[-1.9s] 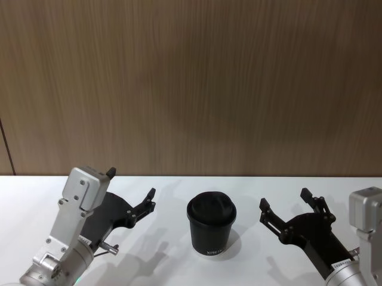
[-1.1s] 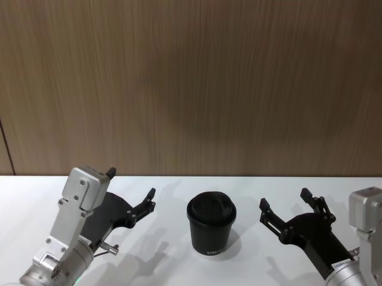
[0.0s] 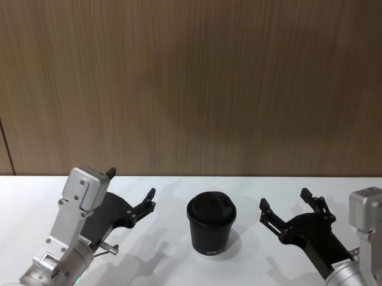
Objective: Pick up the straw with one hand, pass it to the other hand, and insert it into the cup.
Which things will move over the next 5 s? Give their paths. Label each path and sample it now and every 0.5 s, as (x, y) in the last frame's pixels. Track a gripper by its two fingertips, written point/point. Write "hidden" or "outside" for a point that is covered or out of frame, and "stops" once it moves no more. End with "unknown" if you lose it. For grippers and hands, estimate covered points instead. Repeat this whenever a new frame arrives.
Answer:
robot's left gripper: (114, 169)/(152, 189) (116, 178)/(154, 197) (104, 186)/(143, 203) (88, 189)/(127, 205) (82, 203)/(122, 217) (77, 220)/(118, 231) (68, 231)/(110, 241) (62, 237)/(104, 245) (62, 244)/(104, 248) (61, 248)/(102, 253) (64, 252)/(104, 257)

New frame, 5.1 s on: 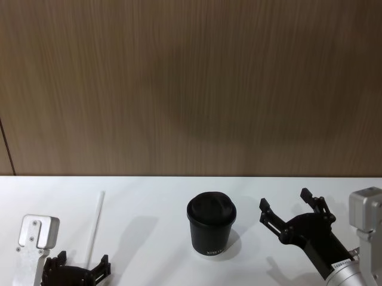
white straw: (95, 228) (95, 228) (96, 229) (97, 229) (97, 229) (97, 229) (97, 229) (97, 229) (97, 229) (97, 228) (103, 228)
robot's left gripper: (64, 252)/(105, 257) (65, 254)/(106, 257) (69, 253)/(103, 255) (72, 254)/(103, 255) (75, 254)/(101, 256) (77, 255)/(99, 256) (79, 255)/(97, 256) (80, 255)/(95, 256) (82, 256)/(93, 257) (84, 256)/(91, 257) (85, 257)/(89, 257)

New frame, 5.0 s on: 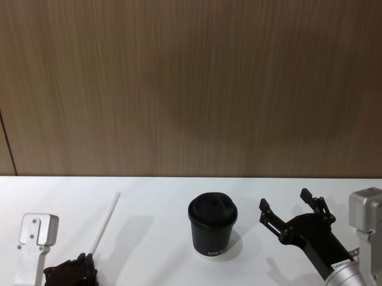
white straw: (103, 228) (104, 227) (103, 224) (102, 206) (104, 181) (117, 157) (137, 149) (157, 149) (174, 152) (186, 154) (189, 154)
robot's left gripper: (85, 257)/(89, 257) (86, 257)/(87, 257) (86, 256)/(87, 256) (82, 239)/(84, 239) (80, 214)/(81, 214) (86, 190)/(88, 190) (101, 183)/(102, 184) (117, 184)/(118, 185) (133, 186)/(134, 187) (143, 187)/(144, 189) (146, 188)/(147, 189)
robot's right gripper: (264, 200)/(304, 190) (264, 200)/(304, 190) (264, 200)/(304, 190) (264, 200)/(304, 190) (264, 200)/(304, 190) (264, 200)/(304, 190) (264, 200)/(304, 190) (264, 200)/(304, 190) (264, 200)/(304, 190) (264, 200)/(304, 190) (260, 189)/(300, 181)

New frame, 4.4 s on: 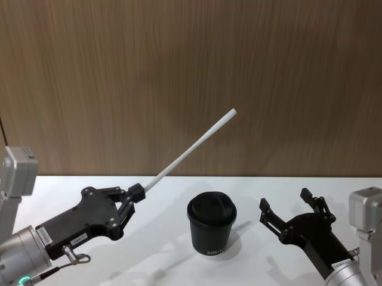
robot's right gripper: (264, 200)/(304, 190) (263, 195)/(302, 186) (254, 175)/(291, 172) (244, 166)/(277, 174) (228, 157)/(252, 175) (212, 152)/(235, 169) (207, 162)/(229, 165) (206, 163)/(226, 160) (203, 150)/(226, 150) (197, 152)/(226, 155) (193, 150)/(223, 154)

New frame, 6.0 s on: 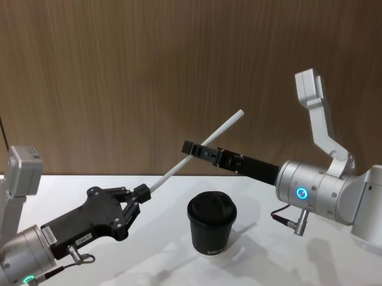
white straw: (192, 155) (192, 156) (193, 158) (196, 162) (198, 162) (198, 162) (201, 166) (201, 161) (204, 147) (209, 133) (210, 141)
robot's left gripper: (147, 188)/(148, 189) (147, 188)/(148, 189) (147, 188)/(148, 189) (147, 188)/(148, 189) (147, 188)/(148, 189) (147, 188)/(148, 189) (146, 182)/(155, 192) (140, 175)/(162, 199) (137, 173)/(164, 202) stops
robot's right gripper: (186, 145)/(216, 153) (184, 142)/(213, 151) (189, 142)/(206, 148) (196, 145)/(201, 146) (198, 145)/(201, 146) (199, 146)/(200, 146) (196, 145)/(198, 145) (197, 137)/(198, 137) (200, 122)/(201, 122) (201, 111)/(203, 110) (201, 109)/(202, 108)

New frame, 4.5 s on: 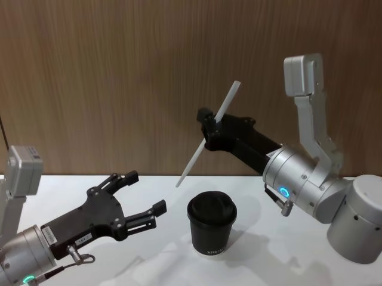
white straw: (209, 133) (210, 141) (212, 148) (213, 154) (213, 159) (212, 163) stops
robot's right gripper: (201, 111)/(203, 110) (201, 109)/(202, 108) (197, 125)/(198, 124) (196, 134)/(197, 133) (196, 141)/(197, 139) (195, 144)/(196, 143) (197, 146)/(198, 144) stops

